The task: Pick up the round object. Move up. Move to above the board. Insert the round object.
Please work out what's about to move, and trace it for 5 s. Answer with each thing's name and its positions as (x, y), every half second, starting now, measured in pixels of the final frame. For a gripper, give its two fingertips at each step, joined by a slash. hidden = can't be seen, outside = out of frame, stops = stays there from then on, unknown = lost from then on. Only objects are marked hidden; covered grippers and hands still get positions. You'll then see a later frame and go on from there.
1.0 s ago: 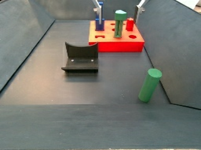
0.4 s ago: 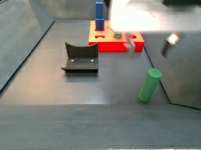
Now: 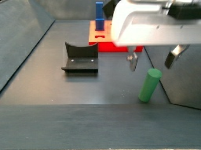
green cylinder: (150, 85) (150, 85) (150, 85) (149, 84) (149, 85) (150, 81) (153, 71) (150, 56) (145, 36) (144, 16) (141, 4)
gripper: (134, 68)/(165, 67) (135, 80)/(166, 77) (136, 83)/(165, 80) (143, 82)/(156, 80) (143, 83)/(156, 81) (144, 79)/(157, 78) (147, 70)/(161, 69) (142, 53)/(157, 52) (137, 31)/(153, 30) (136, 6)/(154, 6) outside

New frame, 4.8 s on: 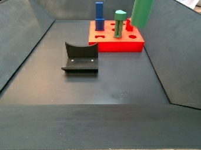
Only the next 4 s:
green cylinder: (144, 6) (137, 1) hidden hidden hidden hidden (115, 4) (116, 8) (116, 16)
gripper: outside outside outside outside outside outside outside (110, 6)/(119, 7) (111, 15)/(120, 15)

